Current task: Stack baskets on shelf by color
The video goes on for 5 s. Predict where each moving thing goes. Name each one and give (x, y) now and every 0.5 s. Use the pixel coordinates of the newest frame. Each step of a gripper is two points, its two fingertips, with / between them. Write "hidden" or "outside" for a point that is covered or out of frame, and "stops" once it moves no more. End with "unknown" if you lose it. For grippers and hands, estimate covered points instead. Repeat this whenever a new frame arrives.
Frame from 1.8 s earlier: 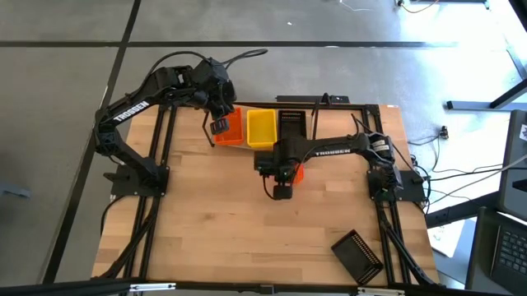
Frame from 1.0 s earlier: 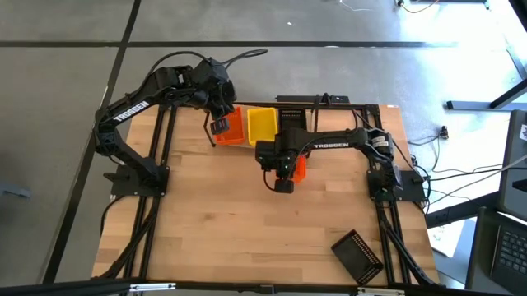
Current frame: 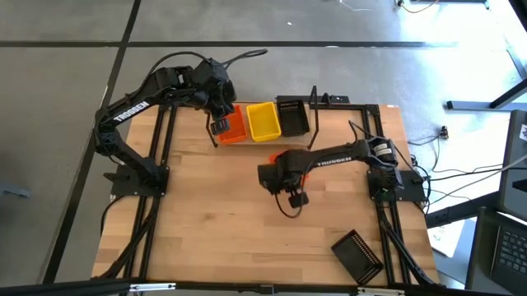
orange plastic basket: (289, 169) (278, 179) stops
robot's left gripper: (231, 108)/(232, 111) (233, 112)/(234, 116) (234, 114)/(234, 117) (231, 115)/(232, 119) (229, 130)/(228, 134) (237, 156)/(235, 159) (239, 157)/(238, 160) (244, 154)/(243, 156) (250, 156)/(249, 160) (257, 166)/(255, 170) (264, 178)/(261, 181)
robot's right gripper: (290, 187)/(290, 187) (284, 201)/(284, 201) (286, 203)/(283, 199) (286, 195)/(283, 190) (285, 180)/(284, 173) (303, 152)/(305, 145) (315, 144)/(316, 137) (315, 144)/(316, 137) (315, 144)/(316, 137) (318, 146)/(319, 138) (321, 144)/(322, 137)

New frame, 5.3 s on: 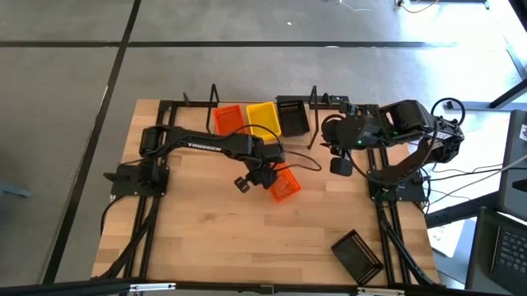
orange plastic basket: (279, 180) (279, 180) (279, 180) (279, 180) (279, 180) (279, 180) (280, 179) (279, 178) (277, 176) (272, 166) (251, 129)
robot's left gripper: (266, 180)/(263, 183) (267, 179)/(264, 181) (268, 180)/(265, 182) (268, 182)/(264, 185) (269, 182)/(266, 185) (268, 183)/(265, 186) (268, 184)/(265, 187) (269, 185)/(266, 187) (266, 186)/(266, 187) (261, 178)/(261, 178) (249, 142)/(249, 142)

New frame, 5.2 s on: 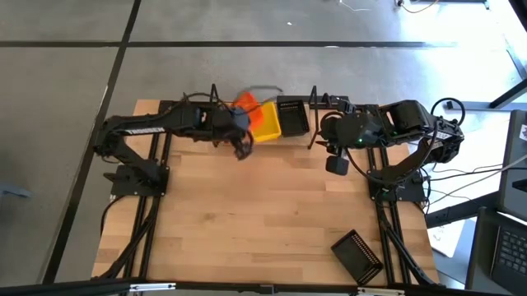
orange plastic basket: (243, 114) (233, 122) (231, 121) (232, 122) (233, 123) (232, 122) stops
robot's left gripper: (246, 132)/(246, 132) (244, 122)/(244, 122) (242, 121)/(242, 121) (243, 123)/(243, 123) (242, 123)/(245, 124) (240, 122)/(242, 123) (237, 118)/(239, 119) (231, 111)/(233, 113) (213, 104)/(216, 106) (209, 109)/(211, 111) (209, 109)/(211, 111)
robot's right gripper: (316, 142)/(317, 135) (314, 142)/(315, 134) (314, 142)/(315, 134) (314, 142)/(315, 134) (314, 142)/(315, 134) (314, 142)/(315, 134) (314, 141)/(315, 133) (295, 127)/(297, 120) (261, 111)/(261, 110) (243, 112)/(243, 112) (239, 115)/(239, 115)

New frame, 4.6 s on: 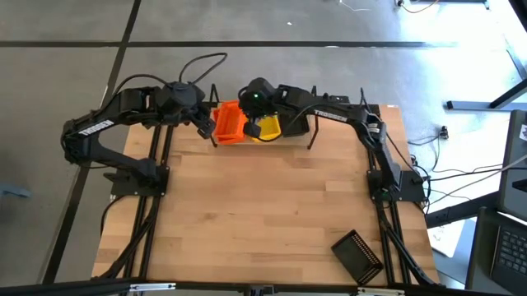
robot's left gripper: (209, 109)/(211, 111) (209, 109)/(211, 111) (208, 109)/(210, 112) (208, 110)/(210, 112) (205, 112)/(207, 114) (202, 116)/(204, 119) (208, 127)/(209, 130) (218, 142)/(218, 146) stops
robot's right gripper: (243, 113)/(243, 113) (239, 115)/(239, 115) (232, 121)/(232, 121) (233, 117)/(233, 117) (238, 115)/(238, 115) (281, 131)/(281, 131) (321, 173)/(321, 173) (342, 217)/(342, 217) (336, 233)/(337, 230) (341, 235)/(340, 230) (343, 239)/(342, 235)

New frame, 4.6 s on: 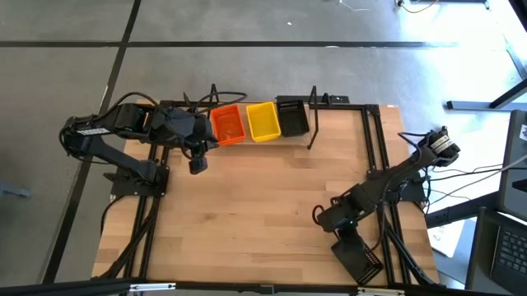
black plastic basket: (357, 257) (357, 257) (357, 257) (352, 257) (346, 257) (337, 245) (321, 205) (302, 136) (300, 127) (297, 118) (295, 116)
robot's left gripper: (219, 142)/(220, 145) (219, 142)/(219, 145) (219, 142)/(219, 145) (219, 142)/(219, 145) (219, 142)/(219, 145) (219, 142)/(219, 145) (219, 142)/(219, 145) (225, 130)/(226, 133) (225, 112)/(227, 115) stops
robot's right gripper: (342, 236)/(340, 232) (345, 240)/(343, 236) (343, 239)/(341, 235) (343, 241)/(342, 237) (338, 242)/(337, 237) (329, 235)/(329, 235) (319, 191)/(319, 191) (295, 108)/(295, 108) (292, 92)/(292, 92) (290, 98)/(290, 98) (290, 99)/(290, 98)

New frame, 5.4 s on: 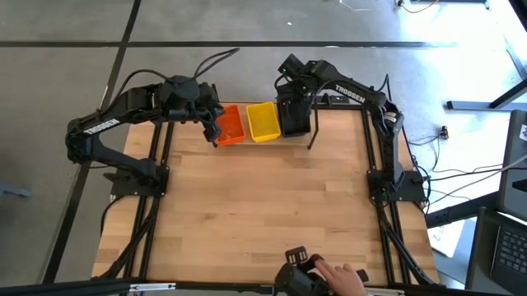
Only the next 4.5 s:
robot's left gripper: (224, 108)/(226, 111) (222, 108)/(224, 111) (212, 113)/(213, 116) (206, 111)/(206, 111) (166, 107)/(166, 107) (157, 126)/(157, 126) (149, 136)/(149, 136) (148, 137)/(148, 137) (166, 141)/(166, 141) (190, 149)/(190, 149)
robot's right gripper: (290, 100)/(289, 96) (296, 90)/(295, 86) (305, 93)/(307, 88) (316, 102)/(316, 101) (336, 111)/(336, 111) (342, 124)/(342, 124) (356, 132)/(356, 132) (371, 134)/(371, 134) (355, 139)/(355, 139) (340, 147)/(340, 147)

